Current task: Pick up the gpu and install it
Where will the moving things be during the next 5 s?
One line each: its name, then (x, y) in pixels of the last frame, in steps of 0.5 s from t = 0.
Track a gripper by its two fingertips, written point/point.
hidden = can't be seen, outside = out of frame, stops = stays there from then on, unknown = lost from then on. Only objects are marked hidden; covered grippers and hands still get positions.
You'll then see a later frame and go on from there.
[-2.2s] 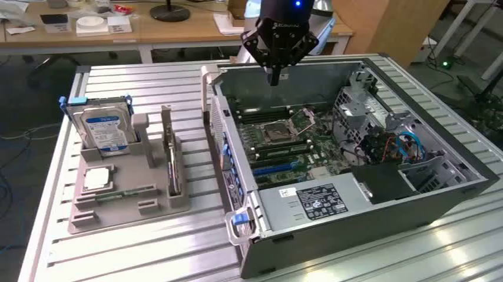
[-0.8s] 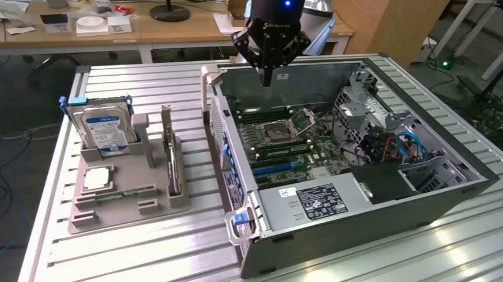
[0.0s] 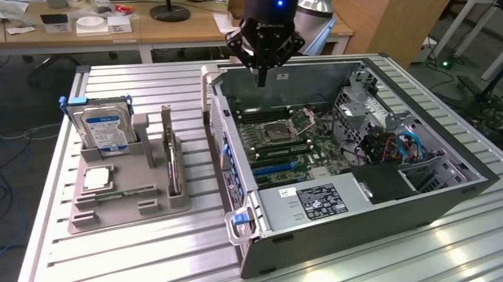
gripper: (259, 85)/(259, 85) (256, 85)/(255, 85) (252, 86)/(252, 86) (246, 86)/(246, 86) (237, 87)/(237, 87) (230, 88)/(229, 88) (221, 88)/(221, 88) (213, 89)/(213, 89) (205, 90)/(205, 90) (198, 91)/(197, 91) (190, 91)/(190, 91)

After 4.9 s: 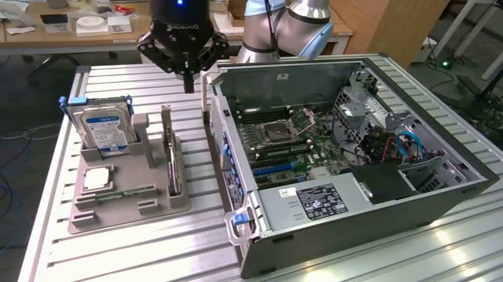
gripper: (192, 91)/(191, 91) (184, 92)/(184, 92) (177, 93)/(176, 93) (169, 94)/(169, 94) (161, 94)/(161, 94) (153, 95)/(153, 95) (149, 96)/(149, 96) (148, 96)/(148, 96) (148, 96)/(146, 96) (155, 95)/(138, 96) (160, 94)/(132, 96)

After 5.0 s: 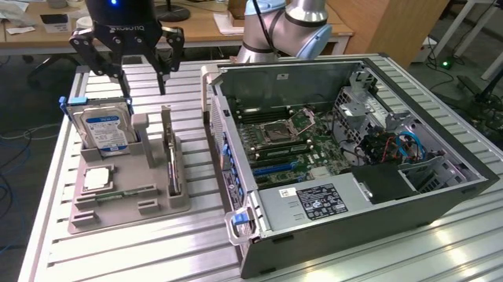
gripper: (160, 94)/(132, 96) (161, 93)/(129, 96) (161, 94)/(129, 97) (162, 97)/(129, 100) (163, 102)/(131, 105) (169, 104)/(138, 108) (175, 106)/(144, 110) (178, 110)/(147, 113) (179, 116)/(149, 119) (180, 121)/(150, 125) (181, 126)/(151, 130)

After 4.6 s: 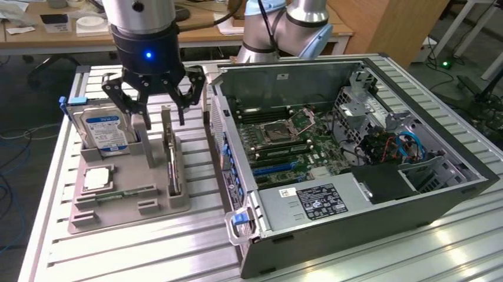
gripper: (180, 122)/(150, 126) (181, 127)/(151, 131) (181, 130)/(152, 135) (182, 134)/(153, 138) (182, 137)/(153, 141) (182, 140)/(154, 145) (183, 143)/(155, 148) (184, 147)/(156, 151) (184, 150)/(157, 153) (185, 154)/(158, 157) (185, 157)/(158, 161)

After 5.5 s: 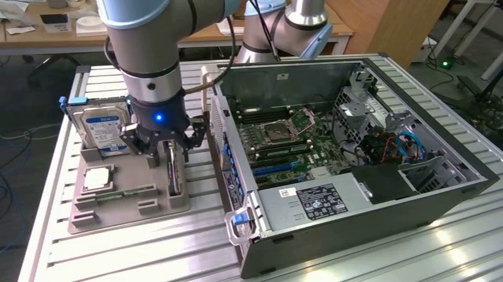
gripper: (185, 160)/(159, 163) (185, 160)/(159, 164) (185, 163)/(160, 166) (186, 165)/(161, 169) (186, 168)/(161, 171) (186, 169)/(161, 172) (186, 168)/(161, 171) (186, 168)/(161, 172) (184, 169)/(163, 172) (180, 170)/(168, 172) (180, 170)/(168, 172)

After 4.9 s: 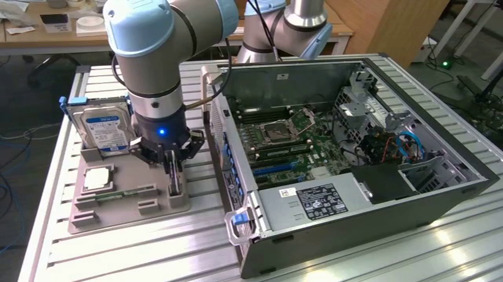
slim graphics card: (171, 160) (171, 159) (171, 159) (171, 159) (171, 158) (170, 153) (168, 146) (166, 138) (165, 130) (163, 121) (161, 111)
gripper: (180, 170)/(168, 172) (179, 170)/(169, 172) (178, 170)/(169, 172) (178, 170)/(169, 172) (178, 169)/(169, 170) (177, 163)/(168, 165) (176, 156)/(166, 157) (175, 148)/(165, 150) (173, 140)/(163, 141) (172, 132)/(161, 133) (171, 122)/(159, 124)

